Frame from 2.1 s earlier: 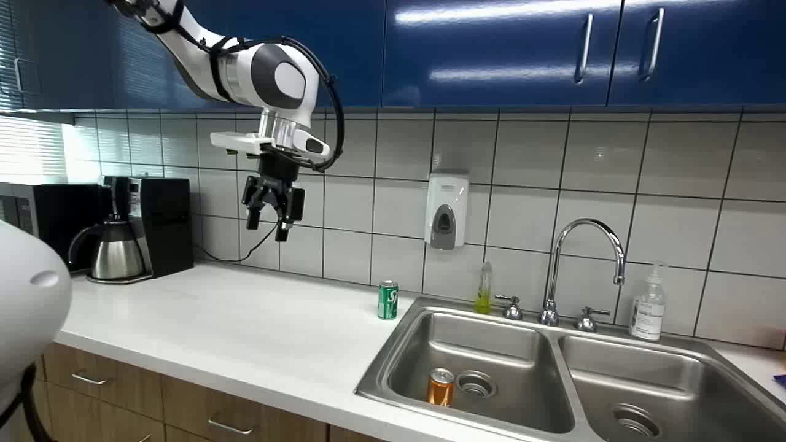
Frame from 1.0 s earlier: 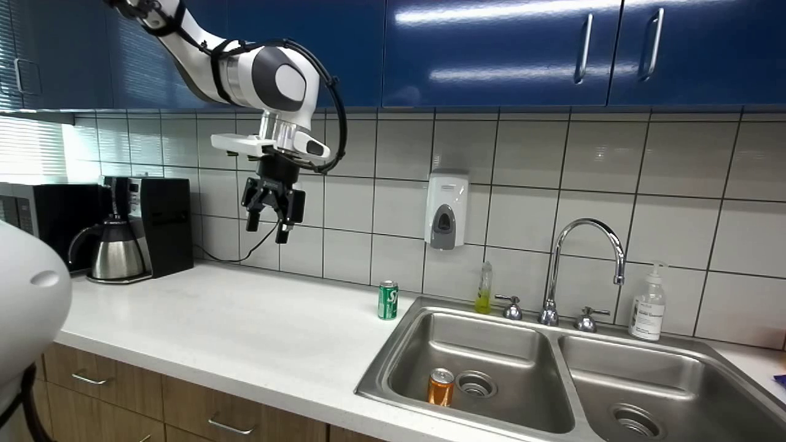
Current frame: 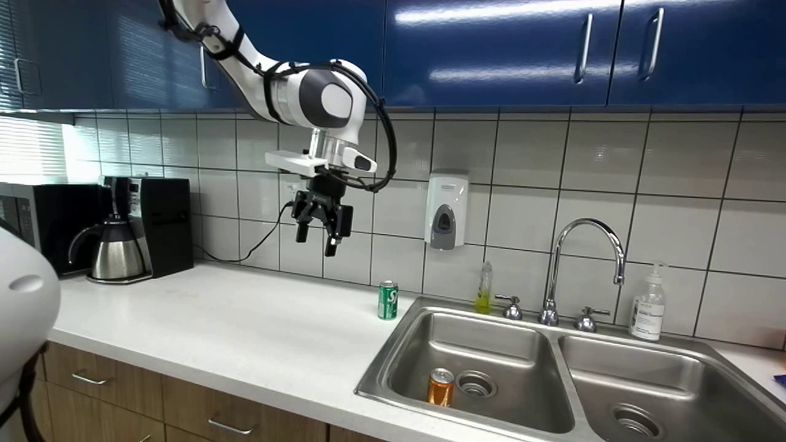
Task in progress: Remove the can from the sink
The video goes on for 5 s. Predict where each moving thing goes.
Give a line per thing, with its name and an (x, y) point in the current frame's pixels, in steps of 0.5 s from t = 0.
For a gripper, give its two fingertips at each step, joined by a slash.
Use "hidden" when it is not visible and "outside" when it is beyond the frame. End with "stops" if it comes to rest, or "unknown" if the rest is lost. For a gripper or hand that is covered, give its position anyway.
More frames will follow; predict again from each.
gripper: (331, 255)/(302, 243) (382, 281)/(355, 267) (411, 308)/(385, 293) (429, 333)/(403, 317) (437, 354)/(411, 336) (447, 369)/(420, 350) (452, 394)/(426, 372) (451, 399)/(425, 377) stops

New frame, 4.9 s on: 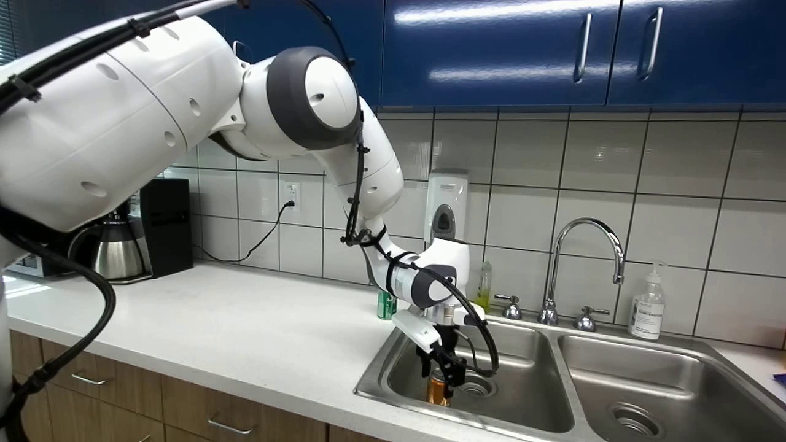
orange soda can: (440, 389) (436, 386) (429, 371) (422, 349) (406, 334) (382, 325) (358, 316) (339, 315) (336, 320) (335, 325) (334, 327)
gripper: (449, 396)/(425, 377) (444, 393)/(427, 379) (436, 375)/(421, 363) (427, 345)/(412, 335) (425, 332)/(409, 323) (406, 318)/(390, 310) (369, 312)/(352, 306) (347, 314)/(331, 308) (345, 317)/(328, 311) (344, 323)/(327, 317) (344, 324)/(327, 317)

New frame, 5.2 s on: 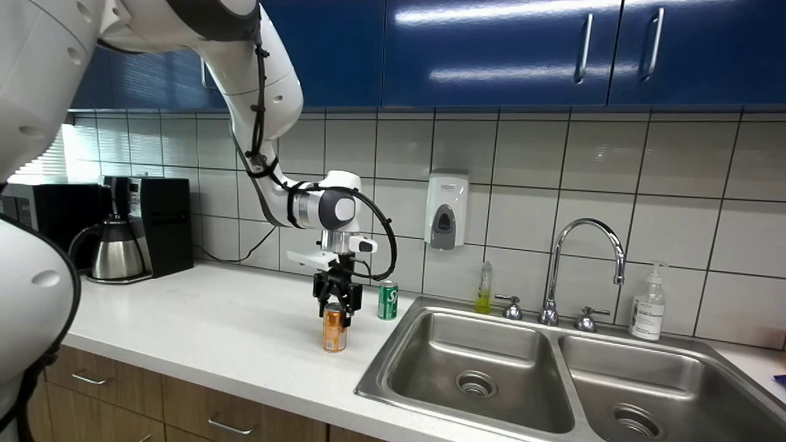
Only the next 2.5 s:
gripper: (346, 325)/(324, 316) (348, 319)/(323, 309) (349, 302)/(324, 292) (344, 294)/(318, 285) (330, 289)/(302, 279) (318, 283)/(290, 272)

